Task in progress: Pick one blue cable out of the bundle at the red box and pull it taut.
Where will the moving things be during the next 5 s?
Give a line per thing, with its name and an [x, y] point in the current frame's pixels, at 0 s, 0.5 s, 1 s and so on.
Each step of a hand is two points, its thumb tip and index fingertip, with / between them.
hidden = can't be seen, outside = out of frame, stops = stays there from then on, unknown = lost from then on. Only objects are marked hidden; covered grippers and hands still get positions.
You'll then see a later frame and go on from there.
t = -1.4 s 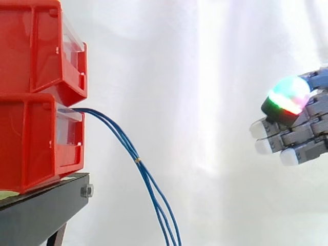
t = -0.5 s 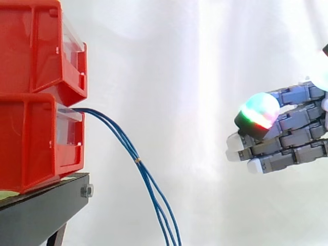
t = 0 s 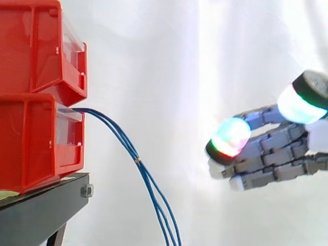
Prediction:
five-fingered robot hand: [291, 105]/[224, 145] [262, 127]/[201, 163] [234, 149]/[177, 180] [220, 157]/[167, 186] [214, 156]/[162, 185] [200, 155]/[149, 188] [185, 154]/[136, 192] [175, 156]/[128, 194] [174, 163]/[127, 195] [173, 169]/[126, 196] [163, 176]/[121, 200]

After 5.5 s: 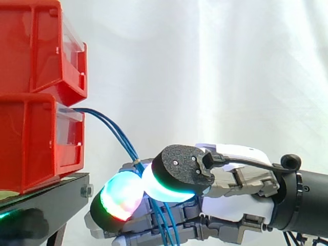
blue cable: [140, 162] [140, 162] [141, 161] [138, 163] [137, 163] [150, 150] [165, 143] [181, 136] [191, 130] stops
blue cable: [138, 163] [138, 163] [140, 162] [136, 164] [135, 164] [148, 151] [163, 144] [179, 137] [189, 131] stops
blue cable: [137, 165] [137, 165] [138, 164] [135, 166] [134, 166] [146, 152] [161, 145] [176, 138] [187, 131] stops
five-fingered robot hand: [153, 182]/[116, 204] [146, 156]/[112, 195] [143, 134]/[110, 173] [139, 152]/[108, 176] [139, 155]/[106, 175] [147, 137]/[113, 153] [156, 124]/[126, 146] [165, 111]/[140, 140] [172, 102]/[151, 134] [182, 116]/[151, 134] [177, 108]/[149, 134]

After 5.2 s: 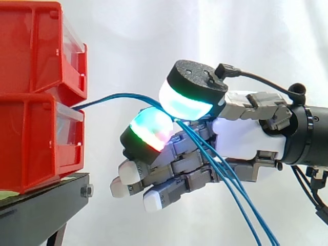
blue cable: [191, 130] [186, 129] [181, 127] [186, 128] [182, 126] [177, 123] [177, 122] [177, 122] [177, 123] [179, 123] [183, 124]
blue cable: [190, 131] [184, 130] [179, 128] [184, 129] [181, 128] [176, 124] [176, 123] [176, 124] [176, 124] [178, 124] [182, 125]
blue cable: [187, 132] [182, 131] [178, 131] [182, 131] [180, 130] [176, 129] [177, 128] [177, 128] [177, 128] [179, 128] [181, 127]
five-fingered robot hand: [170, 98]/[148, 134] [178, 116]/[148, 135] [187, 134]/[148, 135] [175, 103]/[147, 134] [173, 104]/[148, 133] [182, 118]/[148, 131] [188, 125]/[148, 129] [186, 120]/[149, 129] [183, 115]/[149, 130] [179, 108]/[149, 129] [174, 100]/[148, 128]

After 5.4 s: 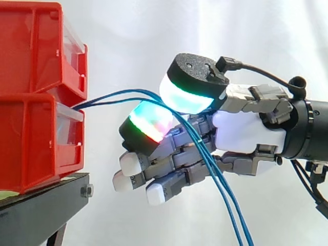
blue cable: [186, 125] [183, 124] [180, 122] [178, 123] [182, 121] [180, 122] [182, 122] [184, 121] [179, 124] stops
blue cable: [184, 126] [182, 125] [178, 123] [177, 124] [180, 123] [179, 123] [179, 124] [180, 124] [173, 128] [173, 128] [171, 130]
blue cable: [183, 127] [179, 125] [178, 126] [176, 126] [180, 126] [175, 128] [176, 128] [178, 127] [172, 134] [171, 135] [170, 139]
five-fingered robot hand: [170, 93]/[148, 127] [173, 96]/[149, 126] [178, 102]/[148, 121] [184, 85]/[143, 120] [176, 89]/[148, 119] [178, 98]/[150, 119] [177, 94]/[151, 117] [175, 87]/[152, 115] [174, 94]/[151, 119] [173, 95]/[151, 119] [175, 100]/[153, 124]

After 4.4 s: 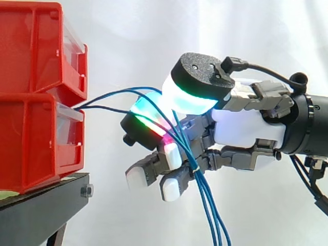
blue cable: [179, 123] [179, 125] [185, 129] [191, 133] [201, 138] [218, 131] [237, 116] [234, 117] [233, 120] stops
blue cable: [173, 128] [172, 129] [166, 136] [145, 146] [137, 153] [138, 156] [135, 157] stops
blue cable: [172, 135] [170, 137] [168, 146] [138, 162] [119, 170] stops
five-fingered robot hand: [173, 94]/[151, 119] [172, 96]/[151, 121] [184, 115]/[162, 136] [196, 130]/[173, 149] [211, 141]/[190, 160] [236, 137]/[215, 157] [263, 123]/[241, 144] [262, 124]/[241, 145] [263, 129]/[243, 149] stops

